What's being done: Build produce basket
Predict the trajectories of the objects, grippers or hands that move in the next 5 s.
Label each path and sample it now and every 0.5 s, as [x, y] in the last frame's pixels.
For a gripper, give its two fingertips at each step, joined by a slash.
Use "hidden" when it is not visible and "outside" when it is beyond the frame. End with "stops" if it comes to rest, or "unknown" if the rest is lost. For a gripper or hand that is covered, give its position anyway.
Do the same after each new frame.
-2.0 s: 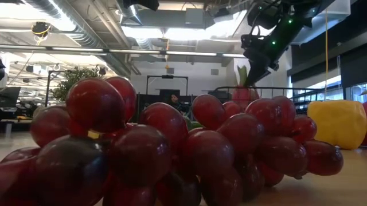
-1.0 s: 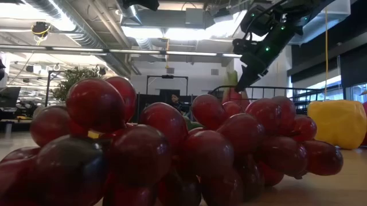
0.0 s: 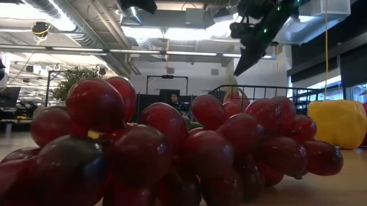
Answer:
pink dragon fruit: [236, 106] [244, 115] [244, 115] [244, 115] [244, 115] [244, 115] [244, 115] [244, 115] [244, 115] [245, 115] [248, 115]
robot's left gripper: [156, 12]/[157, 9] [147, 23]/[149, 20] [141, 30]/[144, 27] stops
robot's right gripper: [235, 74]/[236, 75] [241, 49]/[241, 51] [254, 52]/[256, 54] [277, 71]/[284, 72] [275, 85]/[282, 85] [277, 98]/[277, 98] [282, 105]/[278, 106] [281, 113]/[276, 113] [286, 113]/[281, 114] [283, 118]/[280, 118] [282, 113]/[282, 113]

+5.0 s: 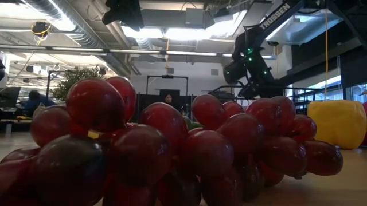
pink dragon fruit: [248, 115] [255, 106] [258, 104] [258, 104] [263, 108] [267, 111] [269, 111] [270, 112] stops
robot's left gripper: [141, 31]/[144, 27] [141, 31]/[144, 27] [141, 31]/[144, 27] [141, 31]/[144, 27] [141, 31]/[144, 28] [141, 31]/[144, 28] [141, 31]/[144, 28] [141, 31]/[144, 28] [139, 32]/[143, 29] [131, 37]/[135, 34] [131, 37]/[135, 34]
robot's right gripper: [281, 112]/[281, 112] [269, 95]/[269, 95] [269, 89]/[269, 89] [271, 87]/[271, 87] [279, 91]/[279, 91] [290, 97]/[289, 96] [290, 97]/[287, 95] [289, 91]/[286, 89] [287, 76]/[285, 74] [270, 52]/[271, 53] [279, 37]/[281, 40]

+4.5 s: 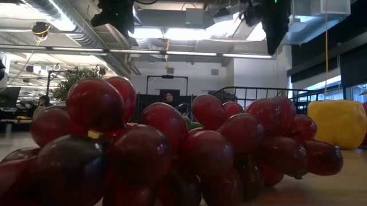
pink dragon fruit: [364, 123] [364, 123] [364, 123] [364, 123] [364, 123] [360, 117] [354, 108] [306, 71] [257, 55] [241, 70] [242, 86]
yellow bell pepper: [337, 124] [337, 124] [337, 124] [337, 124] [337, 124] [330, 124] [319, 124] [314, 124] stops
robot's right gripper: [270, 54]/[271, 55] [279, 37]/[280, 41] [286, 41]/[289, 44] [311, 87]/[314, 87] [325, 118]/[327, 118] [325, 127]/[328, 127] [313, 115]/[313, 115] [273, 70]/[273, 70] [240, 36]/[240, 36] [233, 62]/[233, 62] [240, 82]/[240, 82]

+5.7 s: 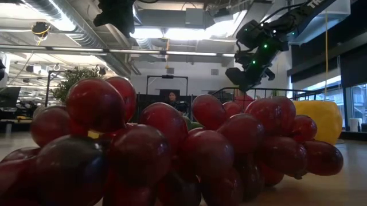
robot's left gripper: [132, 36]/[135, 33] [132, 36]/[135, 33] [132, 36]/[135, 33] [131, 37]/[134, 34] [109, 42]/[115, 39] [92, 36]/[100, 33] [77, 59]/[87, 56] [86, 90]/[96, 86] [94, 104]/[105, 100] [89, 114]/[100, 111] [94, 114]/[95, 114]
robot's right gripper: [240, 92]/[240, 92] [238, 95]/[240, 95] [236, 94]/[241, 93] [235, 65]/[239, 65] [230, 38]/[231, 41] [237, 37]/[235, 40] [240, 39]/[238, 42] stops

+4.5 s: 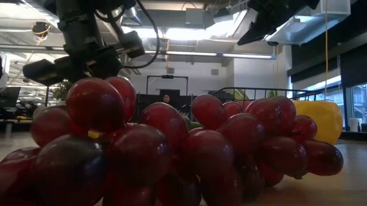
yellow star fruit: [97, 127] [97, 127] [131, 98] [165, 68] [195, 31] [200, 26] [200, 26] [200, 25] [200, 24] [201, 26] [209, 37]
robot's left gripper: [89, 114]/[100, 111] [94, 114]/[95, 114] [124, 85]/[124, 85] [162, 57]/[162, 57] [191, 20]/[191, 20] [192, 18]/[192, 18] [192, 18]/[192, 18] [192, 18]/[192, 18] [191, 20]/[194, 16] [191, 20]/[194, 15] [180, 11]/[183, 8]
robot's right gripper: [240, 42]/[238, 44] [240, 42]/[238, 44] [240, 37]/[238, 39] [241, 21]/[240, 27] [225, 21]/[223, 28] [212, 21]/[211, 28] [210, 20]/[209, 25] [209, 21]/[209, 22] [209, 20]/[209, 20] [210, 22]/[210, 22] [216, 29]/[216, 29]

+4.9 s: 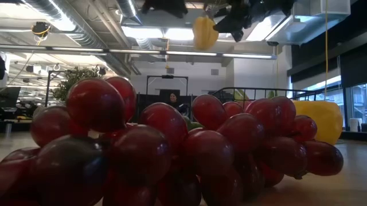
yellow star fruit: [205, 33] [225, 54] [235, 87] [239, 104] [238, 110] hidden hidden hidden hidden hidden hidden
robot's left gripper: [182, 15]/[186, 12] [174, 8]/[178, 5] [174, 8]/[178, 5] [175, 8]/[178, 5] [174, 8]/[178, 5] [174, 9]/[178, 6] [165, 23]/[169, 19] [166, 26]/[170, 21] [164, 22]/[165, 15] outside [163, 15]/[160, 8]
robot's right gripper: [214, 29]/[214, 29] [231, 47]/[231, 47] [241, 80]/[241, 80] [246, 98]/[246, 98] [244, 106]/[244, 107] [236, 88]/[236, 91] [242, 44]/[240, 49] [282, 32]/[276, 39] [307, 35]/[301, 44] stops

